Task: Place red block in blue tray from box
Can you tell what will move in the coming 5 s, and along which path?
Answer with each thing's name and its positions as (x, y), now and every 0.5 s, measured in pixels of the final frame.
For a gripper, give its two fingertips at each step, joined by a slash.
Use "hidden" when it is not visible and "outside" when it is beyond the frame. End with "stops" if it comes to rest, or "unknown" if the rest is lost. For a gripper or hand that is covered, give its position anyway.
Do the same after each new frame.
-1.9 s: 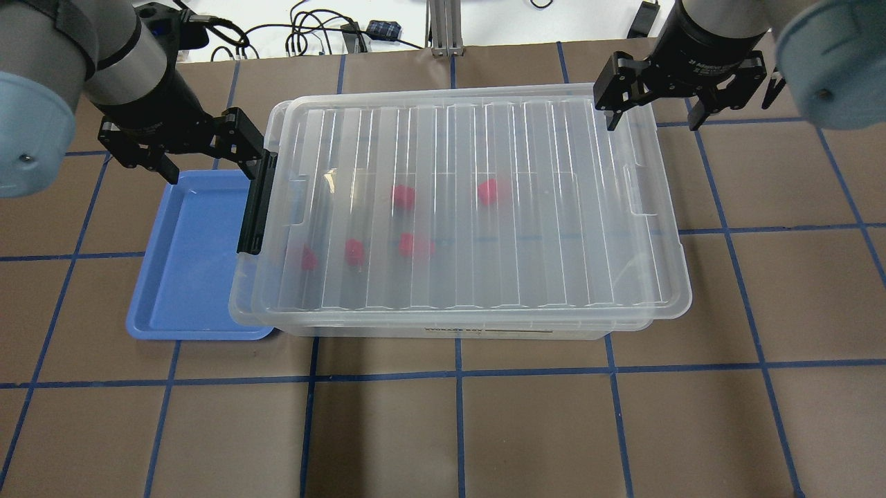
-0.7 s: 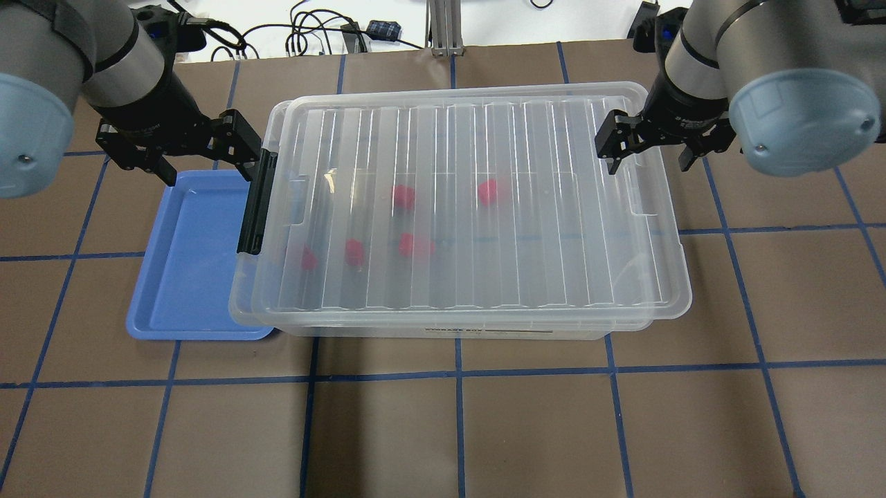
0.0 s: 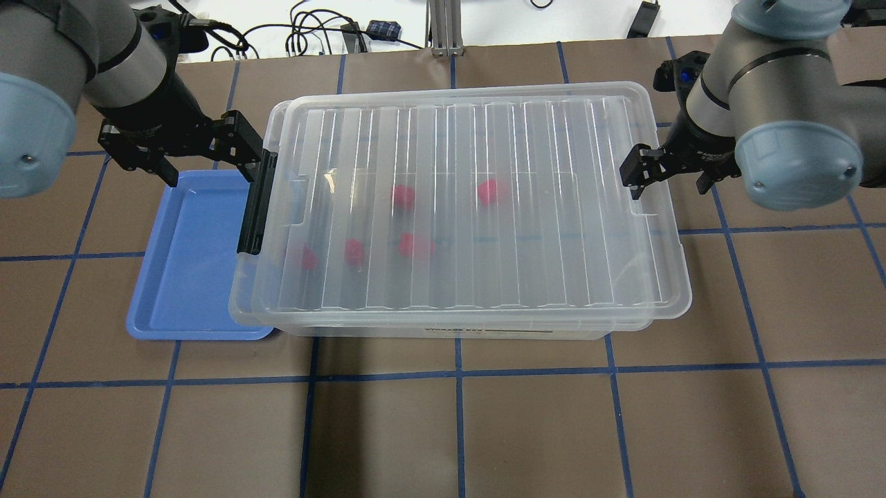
clear plastic box lid: (471, 203) (474, 203) (488, 203) (503, 202) (532, 202) (560, 202) (587, 204) (604, 206) (615, 207) stops
robot's left gripper: (180, 181)/(250, 176) (180, 181)/(251, 176) (180, 182)/(250, 177) (182, 186)/(252, 181) (181, 187)/(251, 182) (184, 187)/(253, 182) (193, 187)/(261, 182) (218, 188)/(284, 184) (272, 199)/(332, 199) (298, 226)/(353, 225) (315, 240)/(366, 239)
robot's right gripper: (636, 193)/(698, 189) (660, 197)/(722, 191) (668, 196)/(729, 191) (693, 194)/(755, 189) (724, 195)/(785, 188) (756, 196)/(819, 190) (784, 199)/(847, 193) (801, 203)/(865, 196) (817, 203)/(881, 196) (820, 174)/(885, 166) (832, 132)/outside

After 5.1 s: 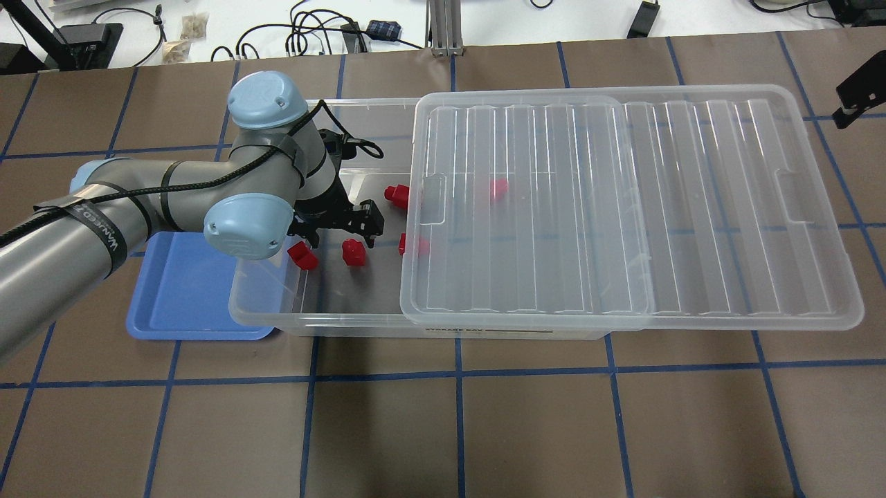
red block: (354, 252) (354, 252) (354, 252) (353, 253) (346, 241) (307, 204) (237, 168) (149, 188) (148, 226) (175, 241) (193, 246)
robot's left gripper: (319, 243)/(369, 243) (325, 252)/(374, 251) (330, 252)/(375, 252) (341, 255)/(368, 255) (343, 248)/(357, 247) (317, 209)/(333, 209) (230, 167)/(249, 165) (119, 191)/(137, 190) (141, 230)/(156, 230) (168, 243)/(181, 243) (178, 245)/(195, 245)
robot's right gripper: (838, 123)/outside (769, 99)/(850, 95) (654, 105)/(734, 106) (632, 110)/(712, 112) (632, 111)/(712, 113) (633, 111)/(712, 113) (659, 105)/(738, 107) (781, 106)/(861, 104) (872, 142)/outside (851, 185)/outside (853, 207)/outside

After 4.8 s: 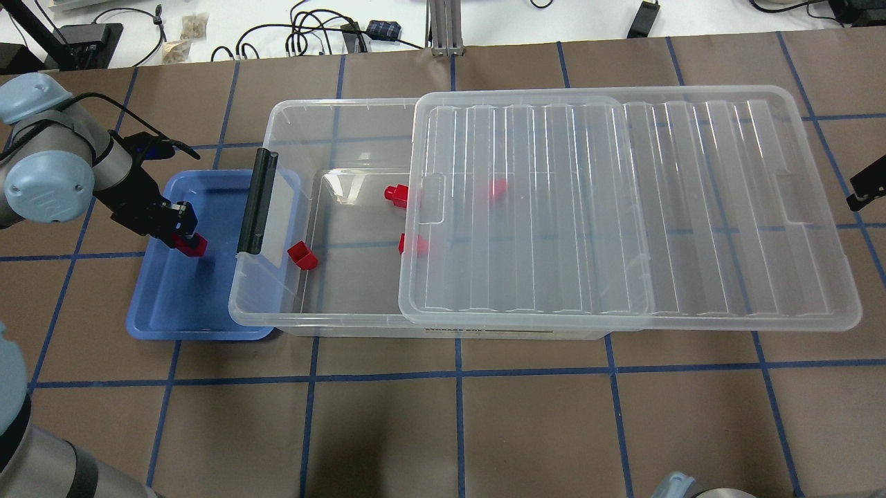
clear plastic box lid: (616, 206) (616, 206) (611, 205) (592, 202) (565, 202) (537, 202) (510, 203) (484, 203) (475, 203) stops
robot's left gripper: (180, 245)/(192, 245) (154, 233)/(196, 232) (94, 192)/(146, 192) (75, 168)/(141, 166) (135, 170)/(204, 166) (184, 197)/(252, 199) (189, 207)/(256, 210) (183, 209)/(251, 212) stops
robot's right gripper: (855, 204)/outside (844, 208)/outside (821, 203)/(882, 200) (801, 199)/(861, 195) (771, 197)/(830, 194) (734, 196)/(793, 194) (699, 196)/(758, 193) (683, 196)/(741, 193) (669, 198)/(727, 191) (686, 168)/(747, 160) (684, 142)/(754, 134)

